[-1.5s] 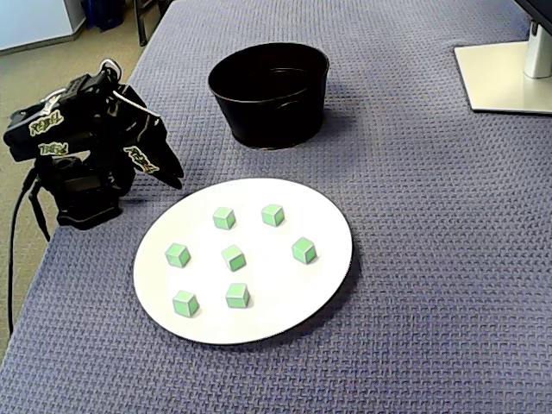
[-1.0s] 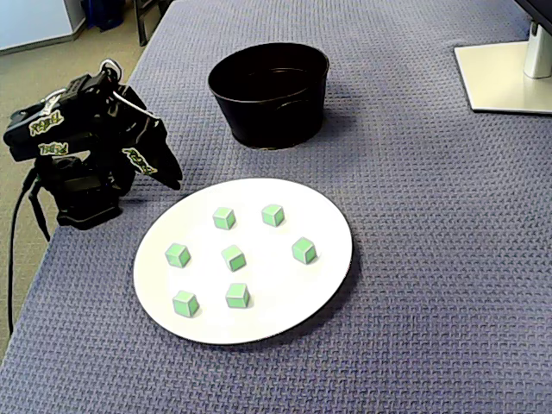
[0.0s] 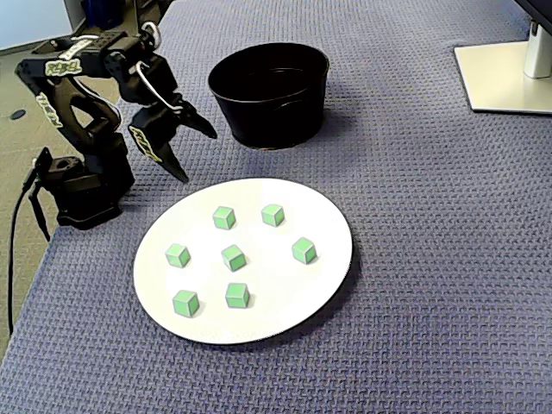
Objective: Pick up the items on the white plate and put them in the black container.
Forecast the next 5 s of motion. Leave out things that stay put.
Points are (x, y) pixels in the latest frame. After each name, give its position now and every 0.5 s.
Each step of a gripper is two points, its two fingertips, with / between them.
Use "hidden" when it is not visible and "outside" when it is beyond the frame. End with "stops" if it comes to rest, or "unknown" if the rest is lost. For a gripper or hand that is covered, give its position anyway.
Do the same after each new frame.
green cube: (224, 218) (224, 218) (224, 218) (223, 219) (219, 210) (222, 146) (245, 124) (268, 101) (283, 89) (284, 93) (286, 97)
gripper: (188, 186)/(218, 161) (205, 223)/(237, 197) (211, 236)/(235, 212) (212, 241)/(223, 230) (215, 238)/(217, 236) (219, 118)/(222, 115) outside (279, 82)/(281, 80) (278, 103)/(288, 90) (264, 45)/(284, 16) (246, 129)/(282, 99)

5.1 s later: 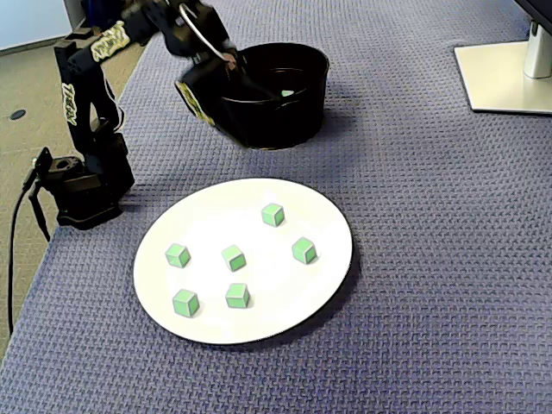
green cube: (273, 215) (272, 215) (272, 215) (272, 216) hidden hidden hidden hidden (260, 91) (267, 94) (267, 94)
gripper: (249, 152)/(284, 125) (256, 211)/(283, 187) (261, 232)/(284, 210) (259, 239)/(274, 225) (266, 238)/(268, 237) (300, 108)/(303, 105) outside (257, 87)/(257, 85) (255, 89)/(262, 57) (216, 82)/(233, 53) (169, 167)/(204, 139)

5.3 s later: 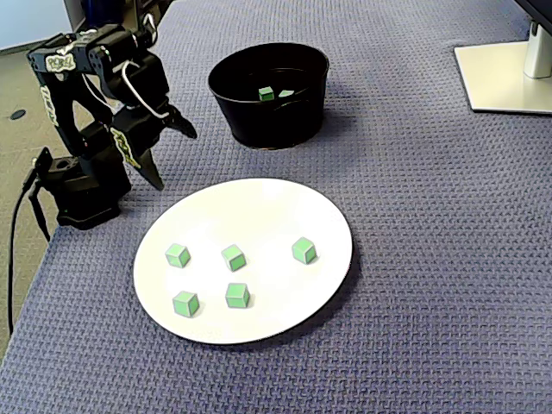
green cube: (178, 255) (178, 255) (178, 255) (177, 257) (175, 260) (176, 265) (197, 250) hidden hidden (271, 69) hidden
gripper: (163, 193)/(198, 164) (168, 235)/(200, 202) (164, 257)/(197, 225) (164, 277)/(195, 247) (166, 283)/(188, 261) (167, 284)/(169, 282) (190, 269)/(193, 267) (265, 37)/(267, 33) (265, 22)/(266, 20) (269, 82)/(271, 79) (269, 47)/(281, 10)

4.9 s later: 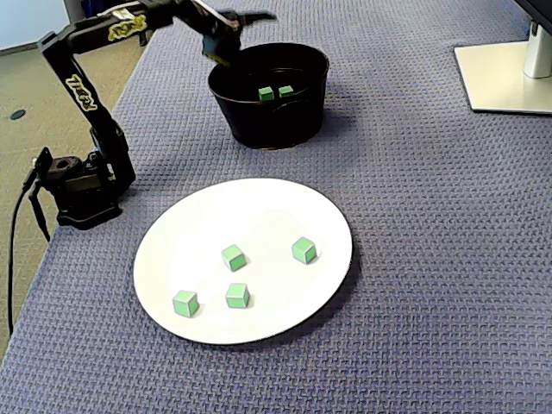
green cube: (234, 258) (234, 258) (234, 258) (234, 258) (234, 258) (234, 258) (231, 260) (228, 262) (225, 263) (251, 122) hidden
gripper: (266, 65)/(282, 32) (275, 66)/(293, 27) (245, 210)/(280, 182) (236, 245)/(271, 226) (214, 256)/(249, 241) (206, 269)/(238, 256) (209, 278)/(238, 267) (218, 280)/(228, 276) (220, 278)/(223, 276) (249, 122)/(252, 118) (259, 23)/(259, 20)

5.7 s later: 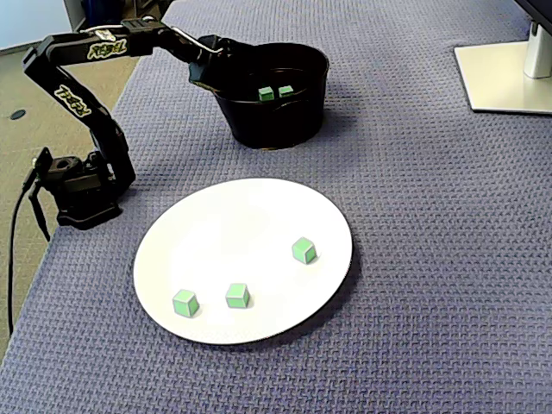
green cube: (185, 304) (185, 304) (185, 304) (185, 304) (185, 304) (185, 304) (185, 305) (185, 294) (207, 219) (236, 73) hidden
gripper: (255, 91)/(264, 70) (236, 66)/(253, 38) (164, 200)/(188, 182) (162, 285)/(187, 263) (168, 318)/(195, 293) (176, 331)/(202, 306) (176, 331)/(197, 310) (173, 326)/(176, 324) (193, 270)/(197, 267) outside (266, 44)/(267, 41)

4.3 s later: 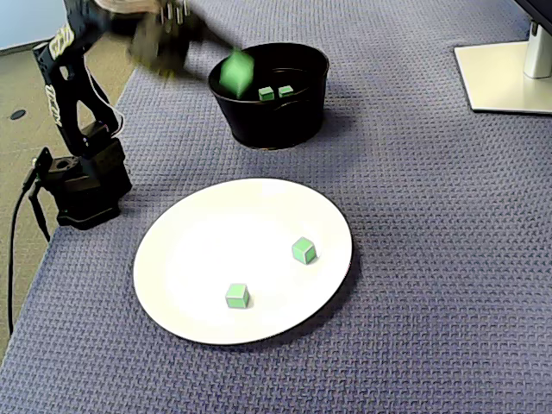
green cube: (237, 296) (237, 296) (237, 296) (237, 296) (237, 296) (237, 296) (237, 296) (237, 296) (237, 296) (237, 299) (242, 281)
gripper: (238, 68)/(240, 64) outside (265, 77)/(266, 74) (257, 83)/(275, 44) (264, 76)/(281, 50) (226, 232)/(249, 211) (218, 292)/(241, 270) (230, 309)/(251, 286) (233, 318)/(253, 296) (234, 319)/(240, 313) (236, 322)/(238, 320)

